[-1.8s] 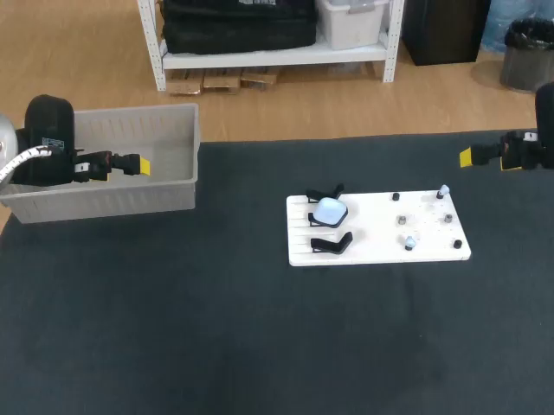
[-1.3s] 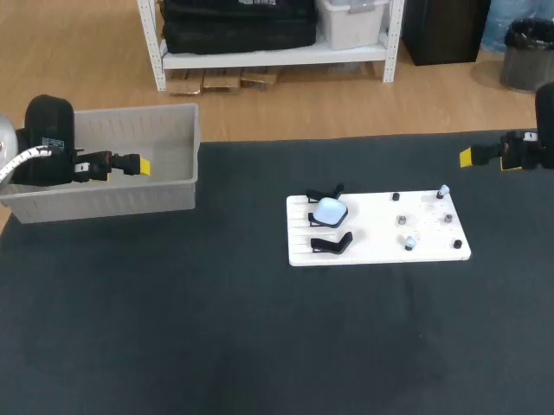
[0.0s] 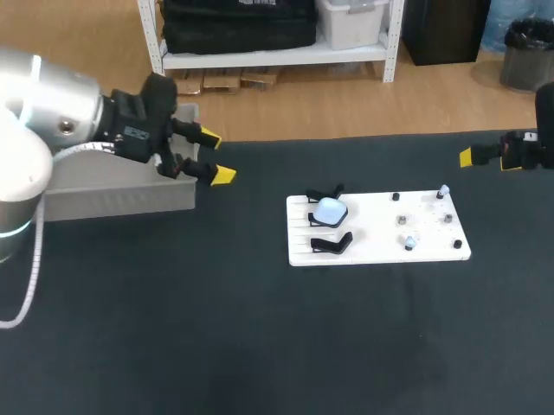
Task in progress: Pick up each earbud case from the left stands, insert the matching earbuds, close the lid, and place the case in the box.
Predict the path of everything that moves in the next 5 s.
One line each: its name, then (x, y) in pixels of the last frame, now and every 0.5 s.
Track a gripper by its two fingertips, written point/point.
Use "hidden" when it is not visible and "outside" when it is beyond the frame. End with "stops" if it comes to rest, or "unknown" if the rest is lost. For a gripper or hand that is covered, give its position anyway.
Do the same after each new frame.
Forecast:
robot's left gripper: (218, 143)/(230, 174) (252, 151)/(257, 186) (271, 173)/(275, 208) (290, 188)/(292, 218) (306, 198)/(307, 218) (315, 204)/(316, 218) (320, 206)/(321, 220) (320, 206)/(321, 220) (323, 208)/(324, 222) (326, 208)/(327, 221) (328, 211)/(329, 221)

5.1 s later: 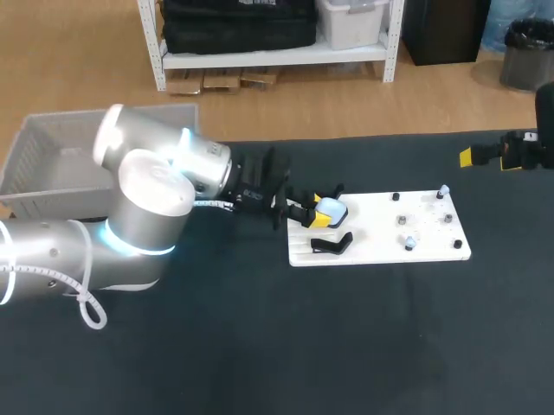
light blue earbud case: (330, 211) (327, 190) (323, 173) (320, 161) (321, 160) (334, 170) (342, 176) stops
robot's left gripper: (328, 211)/(328, 220) (325, 203)/(325, 212) (326, 163)/(326, 173) (322, 160)/(322, 171) (322, 161)/(323, 171) (336, 175)/(337, 185) (346, 178)/(346, 188) stops
robot's right gripper: (464, 164)/(502, 167) (464, 164)/(502, 167) (464, 164)/(502, 167) (464, 164)/(502, 167) (464, 164)/(502, 167) (448, 176)/(485, 173) (427, 192)/(461, 186) (399, 200)/(433, 196) (372, 200)/(408, 188) (357, 195)/(394, 182) (349, 189)/(387, 178)

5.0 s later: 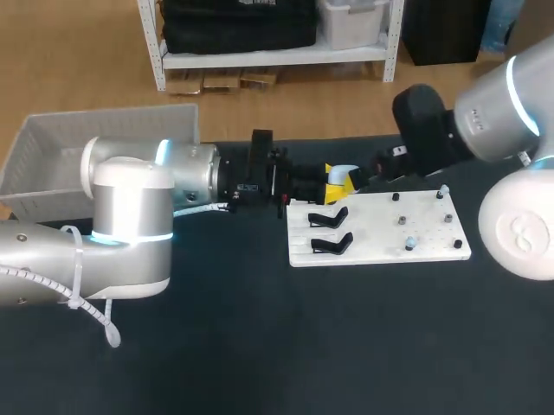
robot's right gripper: (349, 189)/(387, 178) (348, 188)/(386, 179) (346, 178)/(385, 170) (372, 154)/(411, 150) (420, 185)/(464, 174) (425, 205)/(466, 184) (436, 199)/(465, 186) (439, 197)/(457, 188) (441, 198)/(455, 192) (443, 198)/(452, 194) (443, 198)/(450, 195)

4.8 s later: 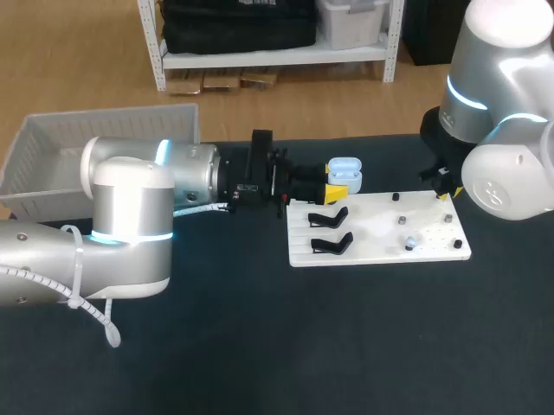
light blue earbud: hidden hidden hidden hidden (420, 162) (404, 162) (389, 161) (375, 160) (368, 160) (366, 161) (363, 161)
robot's right gripper: (443, 198)/(450, 195) (441, 193)/(448, 190) (446, 171)/(455, 168) (422, 167)/(432, 166) (424, 170)/(435, 170) (396, 168)/(406, 171) (388, 167)/(398, 170) (376, 163)/(386, 166) (367, 163)/(376, 167) (364, 166)/(374, 170) (364, 168)/(373, 171)

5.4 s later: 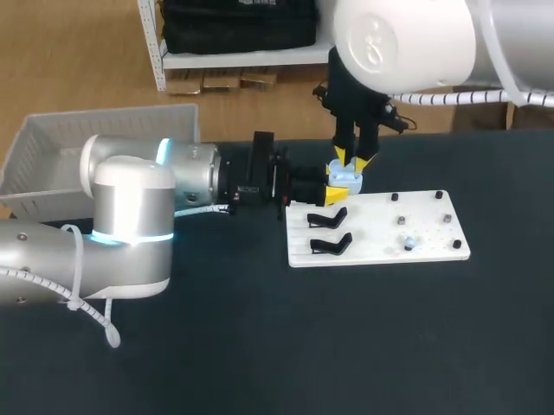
light blue earbud: (352, 163) (349, 165) (348, 166) (348, 167) (349, 171) (350, 175) stops
robot's right gripper: (351, 168)/(360, 173) (347, 171)/(355, 176) (346, 170)/(355, 174) (348, 172)/(356, 176) (349, 174)/(357, 179) (349, 177)/(357, 182) (348, 163)/(361, 170) (391, 194)/(410, 200) (403, 227)/(428, 235) (405, 250)/(431, 259) (404, 246)/(424, 254)

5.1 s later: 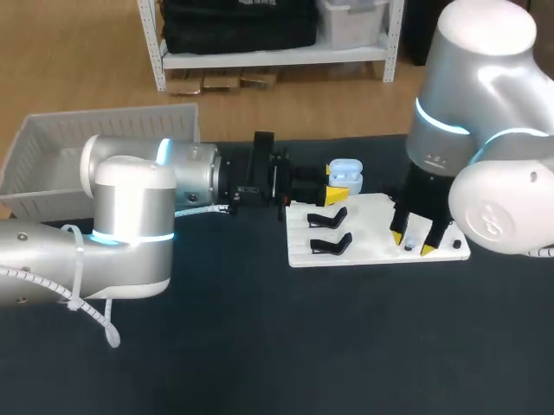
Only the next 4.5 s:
light blue earbud: (409, 243) (409, 243) (409, 243) (409, 243) (415, 237) (418, 225) (410, 194) (378, 178) (370, 174) (360, 174)
robot's right gripper: (403, 246)/(423, 254) (407, 241)/(423, 248) (406, 245)/(418, 251) (407, 247)/(416, 251) (408, 243)/(417, 247) (418, 233)/(427, 237) (409, 200)/(419, 203) (373, 183)/(384, 184) (371, 180)/(382, 181) (352, 177)/(362, 176)

